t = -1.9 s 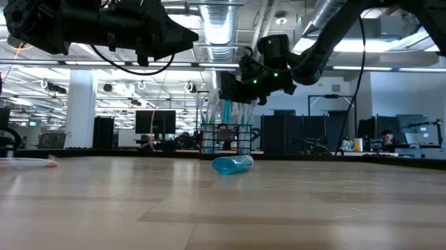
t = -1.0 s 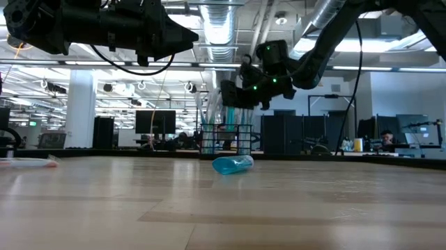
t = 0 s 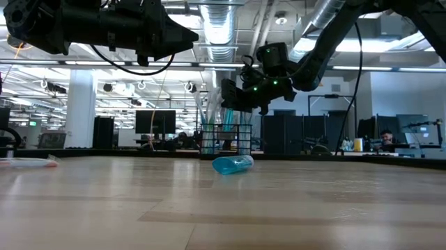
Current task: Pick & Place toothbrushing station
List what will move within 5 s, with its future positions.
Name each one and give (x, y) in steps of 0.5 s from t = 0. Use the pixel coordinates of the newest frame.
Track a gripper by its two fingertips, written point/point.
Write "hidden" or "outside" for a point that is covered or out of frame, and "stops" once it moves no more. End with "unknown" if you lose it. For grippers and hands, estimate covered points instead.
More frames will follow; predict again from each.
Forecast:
small blue mouthwash bottle: (229, 117) (223, 117) (222, 117) (221, 116) (222, 124) (222, 124) (223, 129) (223, 134) (223, 138) stops
robot's right gripper: (222, 106)/(226, 107) (215, 107)/(218, 109) (213, 108)/(216, 110) (212, 107)/(216, 108) (213, 115)/(216, 117) (212, 116)/(216, 118) (214, 122)/(217, 124) (213, 122)/(218, 124) (212, 117)/(216, 120) (213, 112)/(217, 115) (219, 108)/(223, 111)

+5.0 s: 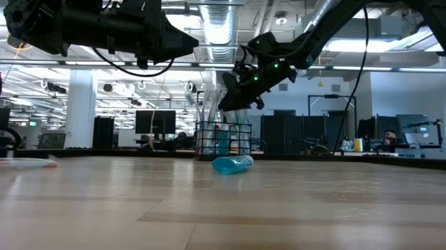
small blue mouthwash bottle: (233, 165) (233, 165) (233, 165) (233, 165) (233, 165) (233, 165) (233, 165) (235, 165) (243, 165) stops
robot's left gripper: (193, 50)/(197, 44) (193, 50)/(197, 44) (197, 49)/(200, 39) (194, 82)/(197, 68) (208, 118)/(214, 102) (211, 142)/(218, 130) (207, 152)/(215, 141) (213, 168)/(222, 158) (227, 162)/(237, 151) (219, 167)/(228, 154) (192, 178)/(199, 167)
robot's right gripper: (219, 108)/(223, 111) (230, 103)/(234, 104) (246, 96)/(250, 99) (255, 91)/(256, 96) (277, 92)/(277, 97) (290, 89)/(289, 95) (290, 89)/(289, 95) (290, 89)/(289, 95) (293, 91)/(292, 96) (261, 95)/(265, 102) (234, 134)/(240, 138)

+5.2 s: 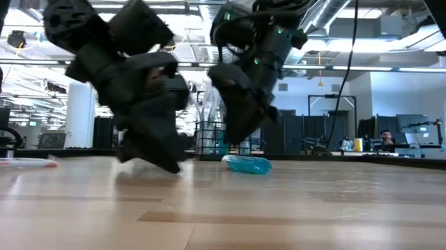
small blue mouthwash bottle: (247, 165) (247, 165) (247, 165) (251, 164) (247, 160) (229, 153) (212, 146) (214, 122) (217, 97) (220, 87) (225, 99)
robot's left gripper: (176, 174)/(181, 163) (156, 144)/(161, 134) (156, 140)/(161, 129) (157, 139)/(161, 129) (157, 139)/(162, 128) (158, 139)/(162, 128) (157, 139)/(162, 128) (154, 141)/(158, 131) (153, 142)/(157, 133) (157, 141)/(162, 132) (158, 139)/(164, 131)
robot's right gripper: (226, 141)/(233, 145) (226, 146)/(233, 149) (226, 147)/(233, 151) (225, 166)/(233, 168) (227, 170)/(233, 171) (202, 151)/(207, 152) (188, 139)/(193, 140) (184, 132)/(188, 133) (193, 101)/(197, 104) (208, 73)/(211, 77) (222, 78)/(225, 81)

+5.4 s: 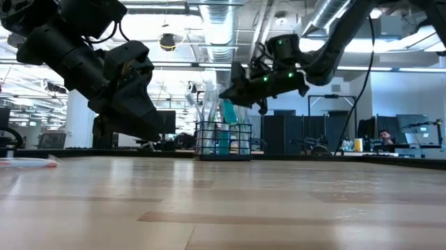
small blue mouthwash bottle: (229, 109) (231, 108) (230, 105) (228, 103) (225, 100) (221, 93) (218, 78) (214, 63) (212, 52) (211, 57) (211, 63)
robot's left gripper: (159, 139)/(165, 131) (165, 139)/(172, 132) (167, 141)/(174, 133) (167, 141)/(174, 133) (170, 139)/(176, 132) (178, 121)/(185, 116) (197, 79)/(203, 73) (203, 67)/(208, 60) (218, 62)/(224, 56) (219, 63)/(222, 60) (216, 72)/(218, 70)
robot's right gripper: (220, 96)/(223, 99) (226, 95)/(229, 98) (224, 92)/(227, 94) (223, 91)/(226, 94) (223, 93)/(227, 96) (216, 82)/(220, 85) (209, 46)/(212, 50) (206, 36)/(210, 40) (206, 35)/(209, 39) (205, 40)/(209, 44) (202, 46)/(206, 51)

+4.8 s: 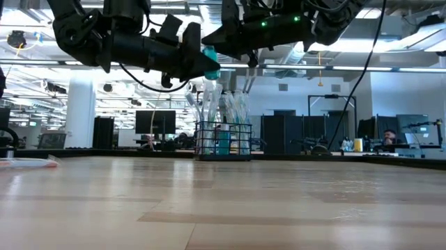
small blue mouthwash bottle: (210, 60) (212, 66) (209, 59) (208, 56) (207, 62) (206, 64) (206, 63) (210, 52) (214, 46) (214, 48) (213, 49)
robot's left gripper: (216, 69)/(218, 67) (217, 75)/(219, 73) (214, 65)/(216, 63) (215, 63)/(216, 62) (214, 68)/(216, 66) (211, 75)/(213, 73) (211, 72)/(213, 71) (215, 64)/(217, 62) (220, 53)/(221, 51) (219, 61)/(220, 59) (219, 62)/(220, 60)
robot's right gripper: (204, 42)/(207, 46) (203, 49)/(209, 56) (213, 38)/(217, 44) (211, 36)/(214, 43) (212, 39)/(214, 45) (211, 41)/(214, 46) (210, 37)/(213, 44) (209, 31)/(212, 38) (208, 31)/(211, 38) (207, 27)/(209, 34) (208, 27)/(209, 32)

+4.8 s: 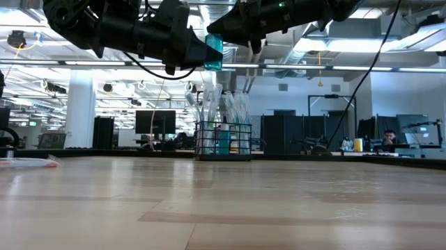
small blue mouthwash bottle: (213, 49) (213, 49) (212, 45) (216, 56) (227, 74) (227, 93) (231, 100) (234, 101) (234, 101) (235, 102) (231, 108)
robot's left gripper: (218, 61)/(220, 60) (219, 62)/(220, 60) (218, 64)/(221, 61) (211, 74)/(216, 71) (205, 85)/(209, 82) (206, 82)/(210, 79) (206, 81)/(210, 78) (206, 81)/(210, 78) (206, 80)/(210, 77) stops
robot's right gripper: (207, 27)/(209, 32) (207, 26)/(209, 31) (207, 23)/(208, 27) (211, 38)/(213, 42) (222, 59)/(224, 62) (226, 80)/(228, 82) (228, 89)/(231, 90) (230, 88)/(233, 90) (231, 89)/(234, 91) (231, 90)/(235, 92) (229, 97)/(232, 99)

